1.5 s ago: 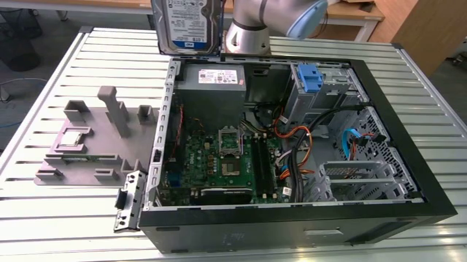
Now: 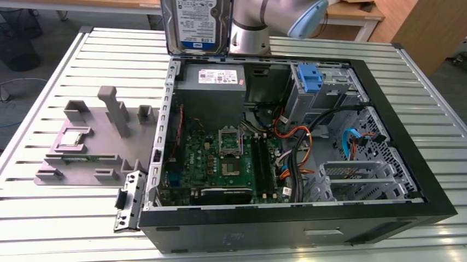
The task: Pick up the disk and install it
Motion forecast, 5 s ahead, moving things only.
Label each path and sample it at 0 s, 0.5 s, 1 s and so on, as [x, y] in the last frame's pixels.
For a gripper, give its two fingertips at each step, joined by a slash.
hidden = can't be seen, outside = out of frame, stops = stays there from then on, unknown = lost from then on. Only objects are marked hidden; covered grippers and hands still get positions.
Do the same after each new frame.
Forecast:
hard disk in blue caddy: [196, 14] [199, 14] [203, 14] [206, 14] [210, 15] [214, 16] [218, 16] [222, 17] stops

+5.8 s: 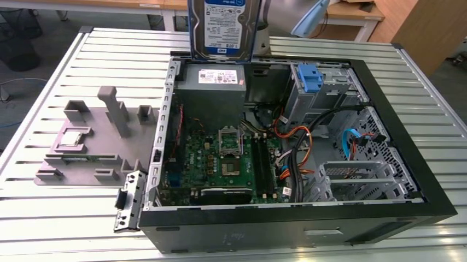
hard disk in blue caddy: [223, 20] [224, 21] [224, 23] [224, 24] [224, 25] [224, 25] [224, 26] [224, 27] [224, 28] [225, 31] [225, 32]

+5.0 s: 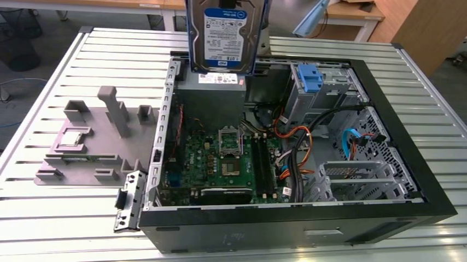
hard disk in blue caddy: [225, 32] [229, 33] [234, 33] [240, 34] [246, 34] [249, 36] [251, 37] [252, 39] [252, 42] [252, 44] [253, 47]
black robot gripper: [228, 8]/[227, 5] [232, 9]/[231, 6] [238, 9]/[236, 6] [244, 10]/[243, 7] [251, 10]/[250, 7] [255, 12]/[253, 9] [257, 13]/[256, 10] [257, 16]/[256, 13] [259, 19]/[257, 16] [259, 21]/[258, 18] [260, 25]/[258, 22]

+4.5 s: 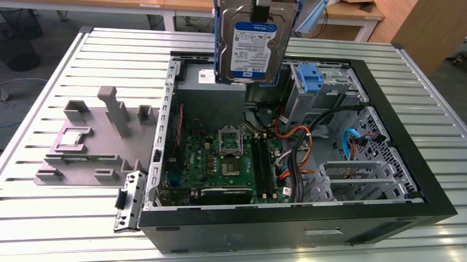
hard disk in blue caddy: [252, 44] [253, 47] [254, 50] [254, 52] [255, 54] [255, 56] [256, 58] [256, 61] [256, 63] stops
black robot gripper: [259, 21]/[258, 18] [260, 25]/[258, 22] [260, 28]/[258, 25] [261, 31]/[259, 28] [261, 34]/[259, 30] [262, 37]/[260, 33] [262, 40]/[260, 36] [262, 42]/[260, 39] [263, 45]/[260, 41] [263, 48]/[261, 44] [263, 49]/[261, 45]

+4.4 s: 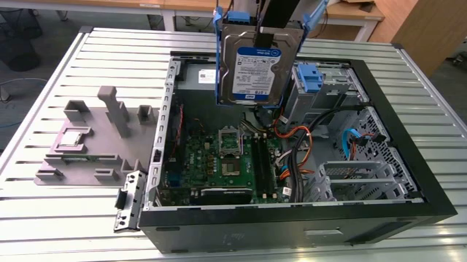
hard disk in blue caddy: [256, 65] [256, 66] [256, 67] [256, 68] [256, 69] [256, 70] [256, 71] [256, 72] [257, 73] [257, 75] [257, 78]
black robot gripper: [263, 47]/[260, 44] [263, 49]/[261, 45] [263, 50]/[261, 46] [263, 51]/[261, 48] [263, 52]/[261, 49] [263, 54]/[261, 50] [263, 55]/[261, 51] [263, 56]/[261, 53] [263, 58]/[261, 54] [263, 59]/[261, 56] [264, 64]/[262, 60]

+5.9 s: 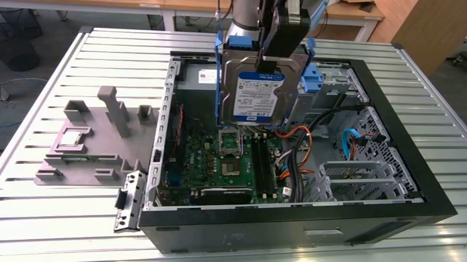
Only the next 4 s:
hard disk in blue caddy: [259, 86] [260, 90] [261, 95] [262, 97] [265, 98] [273, 98] [286, 99] [296, 99] [304, 100]
black robot gripper: [266, 72]/[263, 68] [267, 78]/[265, 73] [268, 84]/[266, 79] [269, 86]/[267, 82] [273, 87]/[271, 82] [282, 87]/[279, 83] [297, 88]/[294, 84] [309, 89]/[305, 85] [316, 90]/[312, 85]

